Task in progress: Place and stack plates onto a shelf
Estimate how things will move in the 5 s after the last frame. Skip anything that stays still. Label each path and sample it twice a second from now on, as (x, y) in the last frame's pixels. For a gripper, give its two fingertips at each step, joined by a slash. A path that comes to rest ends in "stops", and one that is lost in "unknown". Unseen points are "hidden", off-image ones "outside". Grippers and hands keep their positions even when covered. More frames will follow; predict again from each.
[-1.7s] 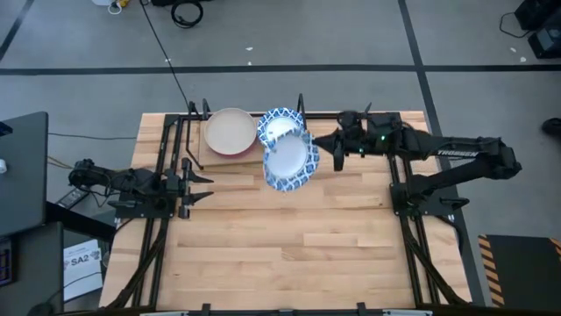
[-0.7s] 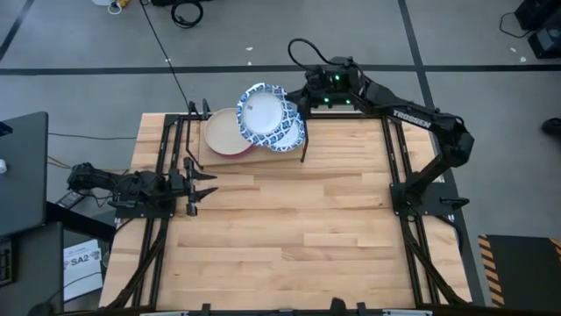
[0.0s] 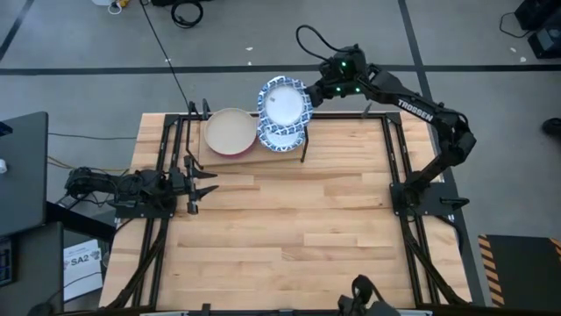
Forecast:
blue patterned paper plate: (285, 105) (282, 106) (276, 113) (274, 119) (276, 122) (277, 123) (280, 126) stops
robot's right gripper: (303, 91)/(303, 91) (305, 90)/(305, 90) (298, 92)/(298, 92) (290, 105)/(290, 105) (290, 108)/(290, 108) (290, 108)/(291, 108) (291, 105)/(294, 104) (290, 106)/(296, 102) (287, 104)/(293, 100) (274, 109)/(278, 104) (263, 133)/(266, 127)

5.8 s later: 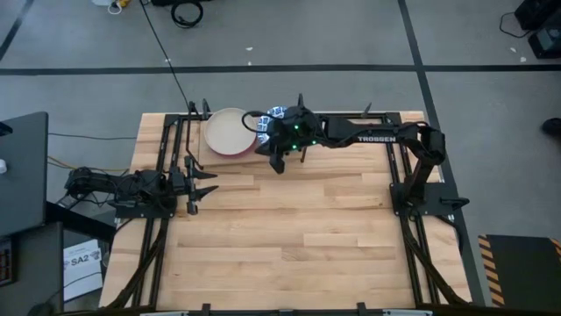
robot's right gripper: (255, 151)/(255, 150) (261, 153)/(261, 153) (299, 136)/(298, 135) (361, 130)/(361, 130) (367, 137)/(367, 136) (357, 148)/(357, 148) (358, 157)/(358, 156) (366, 161)/(366, 161) (374, 163)/(374, 163) (373, 164)/(373, 163) (365, 166)/(365, 166)

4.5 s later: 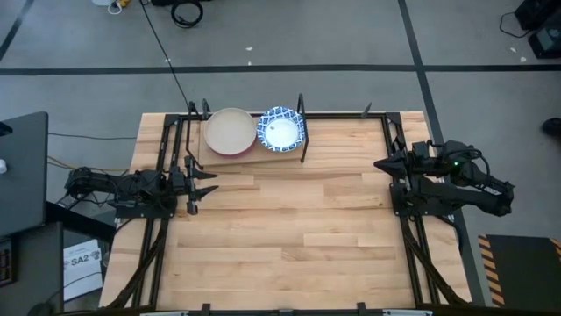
robot's right gripper: (373, 164)/(373, 163) (365, 166)/(365, 166) (355, 171)/(355, 170) (355, 171)/(355, 171) (351, 174)/(351, 174) stops

